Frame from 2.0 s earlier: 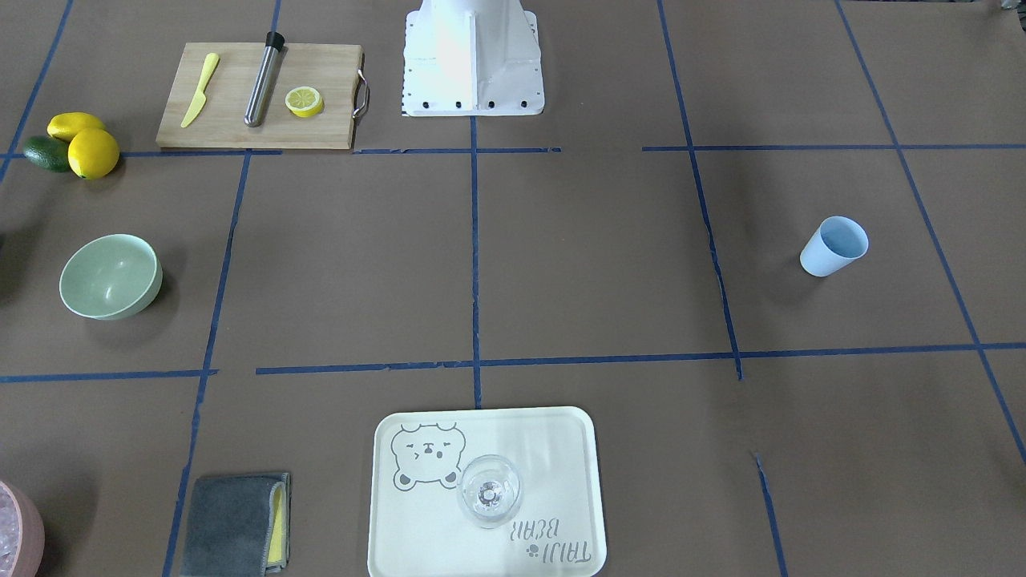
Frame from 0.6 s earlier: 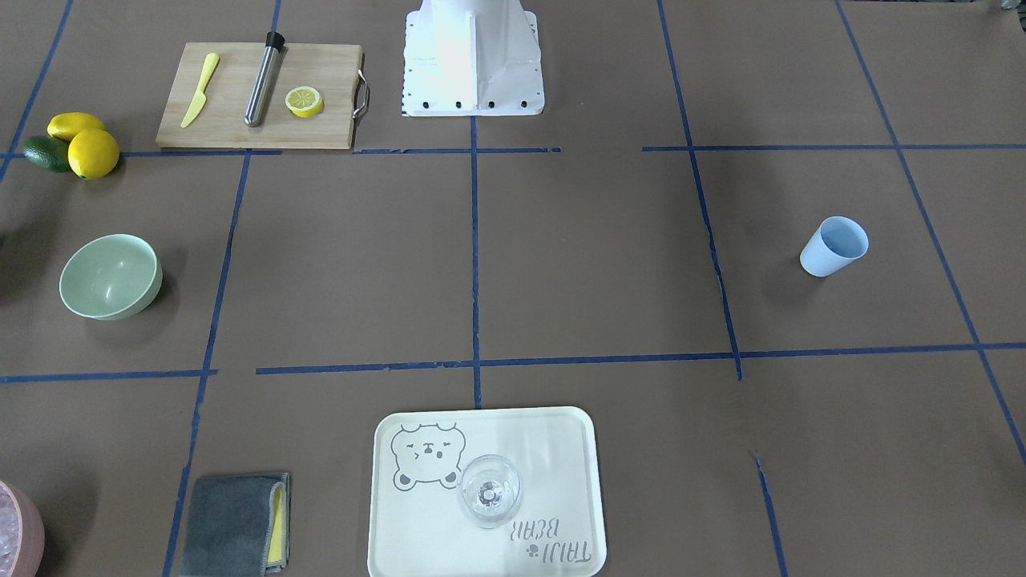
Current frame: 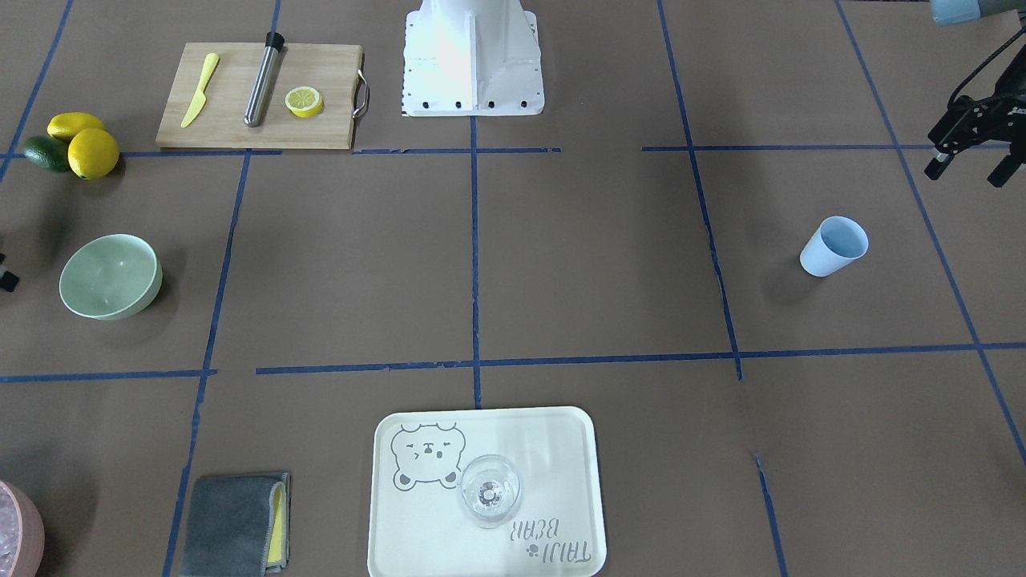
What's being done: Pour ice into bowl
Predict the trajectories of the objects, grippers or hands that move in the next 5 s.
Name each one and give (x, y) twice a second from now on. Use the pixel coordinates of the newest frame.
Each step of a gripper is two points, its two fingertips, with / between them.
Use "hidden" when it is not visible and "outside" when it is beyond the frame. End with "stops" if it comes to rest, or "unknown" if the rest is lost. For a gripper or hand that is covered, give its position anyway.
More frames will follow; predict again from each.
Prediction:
green bowl: (111, 277) (111, 277) (111, 277) (113, 274) (117, 269) (178, 260) (240, 251) (312, 237) (398, 214) (466, 196) (502, 188)
robot's left gripper: (993, 184)/(934, 177) (962, 176)/(905, 171) (937, 181)/(882, 176) (938, 177)/(883, 171) (939, 175)/(883, 170) (909, 177)/(855, 173) (861, 180)/(811, 177) (872, 195)/(821, 198) (858, 215)/(808, 218) (849, 236)/(799, 240) (851, 244)/(801, 249)
robot's right gripper: (10, 286)/outside (99, 286)/(44, 284) (93, 277)/(39, 275) (99, 273)/(57, 272) (91, 272)/(85, 272) (122, 254)/(119, 255) (180, 257)/(178, 257) (290, 239)/(287, 239) (383, 216)/(380, 216) (430, 195)/(427, 195) (467, 187)/(464, 187)

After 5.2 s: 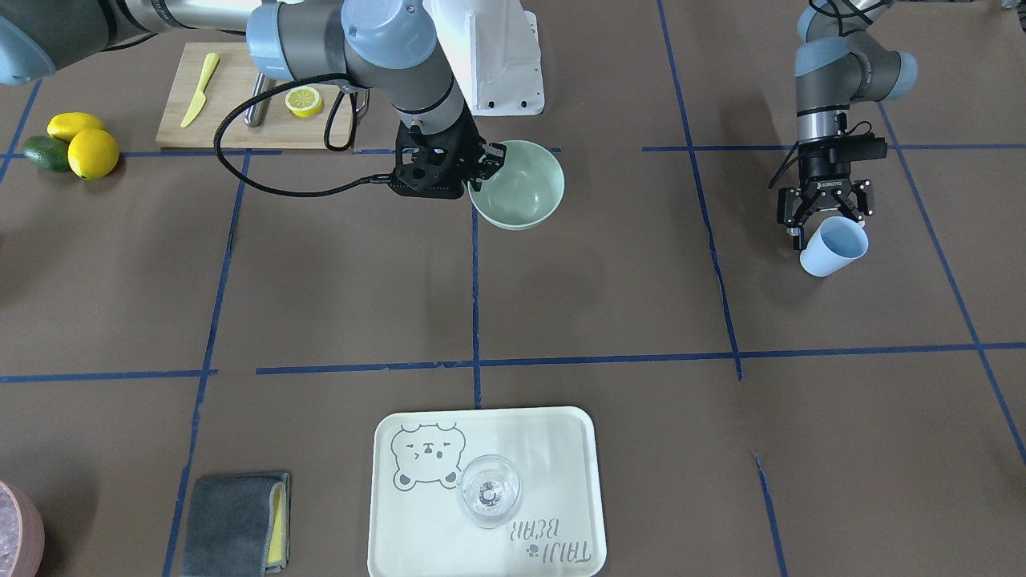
green bowl: (516, 184) (533, 188) (550, 192) (568, 197) (595, 215) (610, 235) (617, 245) stops
light blue cup: (834, 247) (834, 251) (835, 255) (840, 258) (874, 254) (877, 250) (873, 246) (862, 241) (815, 228) (759, 212) (710, 200)
ice cubes: hidden hidden hidden hidden (868, 259) (871, 255) (867, 251) (858, 246) (813, 232) (758, 215) (713, 202)
robot's left gripper: (851, 245)/(801, 250) (846, 250)/(796, 255) (862, 256)/(811, 263) (854, 275)/(811, 281) (900, 276)/(851, 280) (904, 273)/(853, 275) (883, 272)/(834, 272) (879, 269)/(829, 268) (846, 249)/(798, 250) (779, 221)/(732, 224) (739, 221)/(692, 228)
robot's right gripper: (477, 186)/(474, 186) (490, 185)/(487, 185) (510, 189)/(507, 189) (525, 197)/(523, 197) (555, 213)/(552, 213) (572, 225)/(570, 225) (578, 251)/(569, 251) (592, 252)/(538, 252) (519, 245)/(461, 245) (486, 245)/(431, 243) (474, 249)/(419, 247)

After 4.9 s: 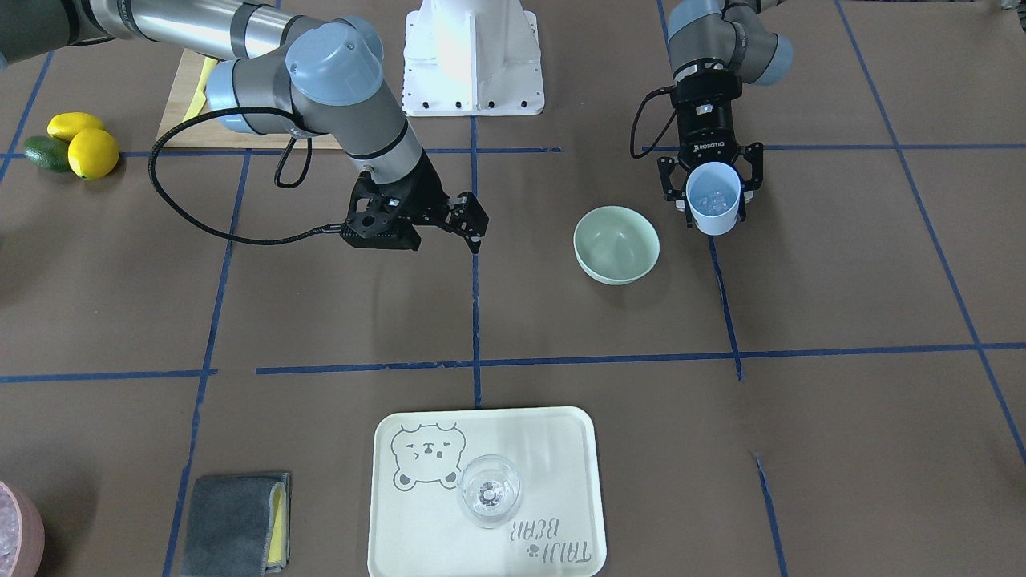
light blue cup: (713, 199) (696, 204) (691, 208) (697, 209) (702, 210) (702, 209) (702, 208) (710, 193) (717, 176) (728, 161) (788, 175)
ice cubes: (713, 202) hidden hidden hidden hidden hidden (609, 253) stops
robot's left gripper: (742, 221)/(695, 227) (724, 223)/(682, 236) (720, 223)/(689, 238) (723, 220)/(703, 237) (718, 218)/(708, 235) (714, 216)/(710, 231) (715, 216)/(711, 231) (712, 210)/(705, 224) (723, 178)/(710, 186) (748, 185)/(722, 187) (808, 198)/(767, 196)
robot's right gripper: (475, 249)/(420, 247) (472, 250)/(417, 248) (473, 251)/(418, 249) (473, 251)/(419, 249) (473, 251)/(418, 249) (473, 251)/(418, 249) (474, 250)/(419, 249) (474, 250)/(419, 249) (476, 249)/(421, 248) (482, 244)/(427, 243) (491, 235)/(436, 236)

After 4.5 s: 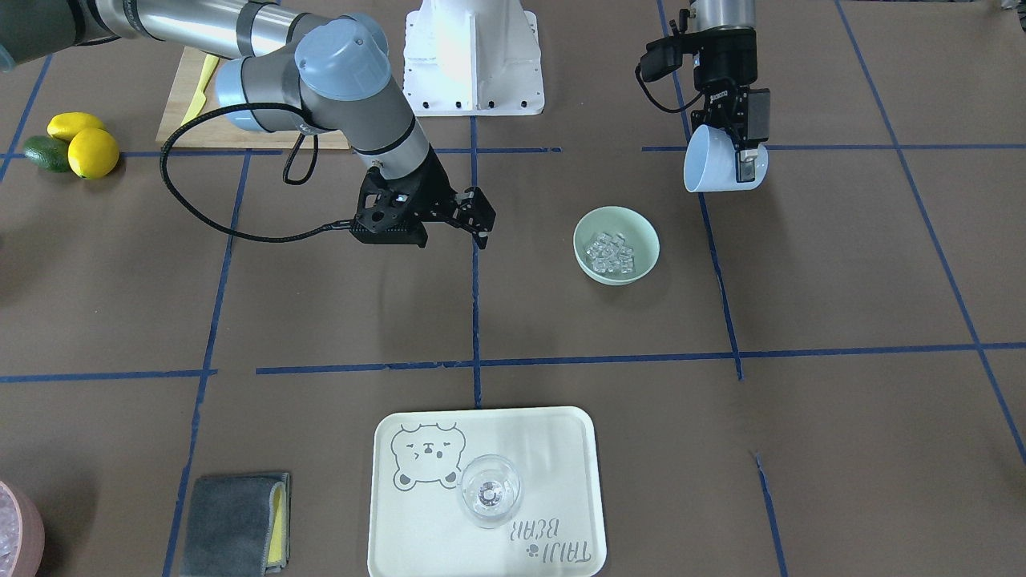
green bowl: (617, 245) (617, 245) (617, 245) (617, 245) (618, 246) (619, 247) (604, 239) (576, 224) (547, 209) (534, 208) (517, 210)
light blue cup: (725, 160) (785, 174) (837, 187) (857, 197) (861, 204) (864, 211) (862, 218) (854, 223) (847, 229) (843, 232) (838, 236)
ice cubes: (609, 253) (609, 253) (609, 253) (609, 253) (610, 254) (611, 255) (598, 248) (572, 234) (547, 221) (534, 220) (518, 221)
robot's left gripper: (747, 184)/(721, 187) (803, 197)/(763, 195) (862, 216)/(813, 210) (874, 225)/(828, 220) (874, 230)/(831, 226) (873, 234)/(832, 231) (876, 242)/(837, 241) (872, 252)/(836, 252) (859, 251)/(824, 251) stops
robot's right gripper: (482, 244)/(427, 244) (490, 236)/(436, 236) (523, 225)/(468, 227) (577, 239)/(523, 238) (596, 243)/(543, 241) (589, 248)/(558, 246) (587, 241)/(585, 241) (586, 230)/(583, 230) (504, 214)/(502, 214) (485, 213)/(482, 213) (483, 212)/(480, 212)

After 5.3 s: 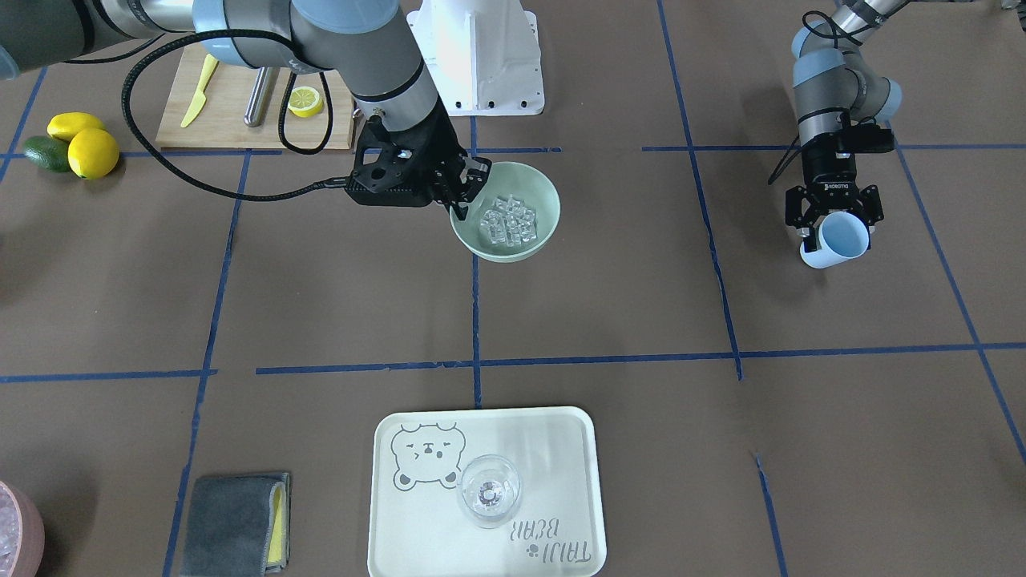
green bowl: (505, 212) (458, 212) (410, 213) (326, 218) (225, 226) (174, 240) (124, 255) (86, 261) (78, 262) stops
ice cubes: (507, 223) (461, 223) (416, 223) (335, 227) (238, 234) (189, 247) (143, 261) (106, 267) (98, 268) stops
robot's left gripper: (863, 250)/(813, 252) (866, 247)/(814, 249) (881, 236)/(827, 238) (884, 226)/(825, 226) (919, 238)/(850, 235) (969, 260)/(889, 254) outside/(961, 273) outside/(984, 277) outside/(996, 274) outside outside
robot's right gripper: (462, 215)/(460, 215) (398, 209)/(396, 208) (366, 212)/(363, 212) (316, 212)/(313, 212) (185, 228)/(182, 228) (107, 248)/(104, 248) (85, 263)/(82, 263) (47, 262)/(44, 262) (33, 258)/outside outside outside

